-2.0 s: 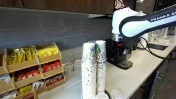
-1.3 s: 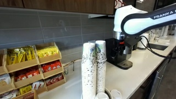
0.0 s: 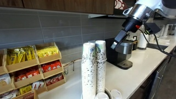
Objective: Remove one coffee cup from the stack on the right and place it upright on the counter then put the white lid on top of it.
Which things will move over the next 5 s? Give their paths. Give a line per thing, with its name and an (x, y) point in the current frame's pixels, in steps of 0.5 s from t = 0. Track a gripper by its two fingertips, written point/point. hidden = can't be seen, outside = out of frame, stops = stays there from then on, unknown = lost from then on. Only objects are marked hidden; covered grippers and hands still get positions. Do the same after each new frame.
patterned paper coffee cup: (101, 51) (101, 51) (101, 51) (101, 51) (100, 50) (100, 49) (100, 49) (100, 48) (100, 49) (100, 49) (101, 47)
gripper: (116, 47)/(112, 48) (110, 47)/(106, 49) (107, 46)/(102, 47) (105, 45)/(100, 47) (103, 45)/(98, 45) (102, 43)/(98, 44) (102, 43)/(98, 43) stops

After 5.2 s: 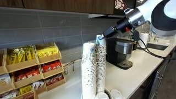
patterned paper coffee cup: (101, 45) (104, 34) (114, 26) (122, 36) (126, 47) (126, 52) (127, 57) (128, 68) (126, 75) (124, 79) (122, 80)
gripper: (103, 39)/(99, 39) (106, 28)/(103, 28) (115, 17)/(113, 17) (122, 27)/(120, 29) (122, 44)/(121, 47) (121, 48)/(121, 52) (122, 48)/(121, 52) (123, 63)/(123, 67) (120, 69)/(119, 73) (120, 72)/(117, 76) (119, 73)/(116, 77)

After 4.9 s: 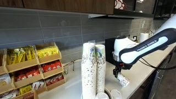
patterned paper coffee cup: (123, 80) (119, 80) (120, 80) (120, 80) (120, 80) (119, 80) (119, 79) (120, 78) (122, 77) (123, 75) (124, 74)
gripper: (119, 73)/(116, 77) (120, 72)/(115, 78) (120, 70)/(115, 75) (125, 70)/(118, 74) (128, 75)/(119, 76) (128, 80)/(119, 78) (123, 78)/(115, 75) (119, 78)/(116, 76) (118, 76)/(117, 76) (121, 72)/(121, 72) (122, 72)/(121, 73)

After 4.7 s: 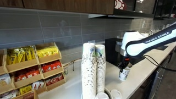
gripper: (122, 72)/(121, 72) (122, 73)/(121, 74) (122, 72)/(120, 75) (122, 68)/(117, 74) (124, 72)/(120, 78) (125, 72)/(121, 79) (122, 80)/(118, 87) (117, 83)/(114, 92) (118, 87)/(116, 96) (119, 90)/outside (119, 90)/outside

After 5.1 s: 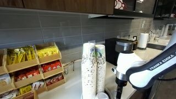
white plastic lid: (116, 95) (116, 94) (116, 94) (116, 93) (116, 93) (116, 93) (116, 93) (116, 91) (116, 89) (116, 87) (117, 84)
gripper: (119, 90)/outside (118, 90)/outside (118, 90)/(116, 98) (118, 89)/(116, 98) (117, 88)/(116, 97) (116, 88)/(115, 97) (116, 88)/(115, 97) (116, 88)/(115, 95) (116, 87)/(115, 93) (117, 84)/(115, 91) (118, 81)/(117, 88)

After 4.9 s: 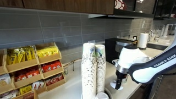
white plastic lid: (117, 85) (119, 82) (120, 77) (121, 74) (122, 71) (123, 71) (124, 70) stops
gripper: (117, 82)/(116, 89) (119, 79)/(118, 85) (120, 75)/(119, 81) (121, 71)/(120, 76) (123, 68)/(121, 73) (124, 68)/(123, 73) (125, 68)/(123, 73) stops

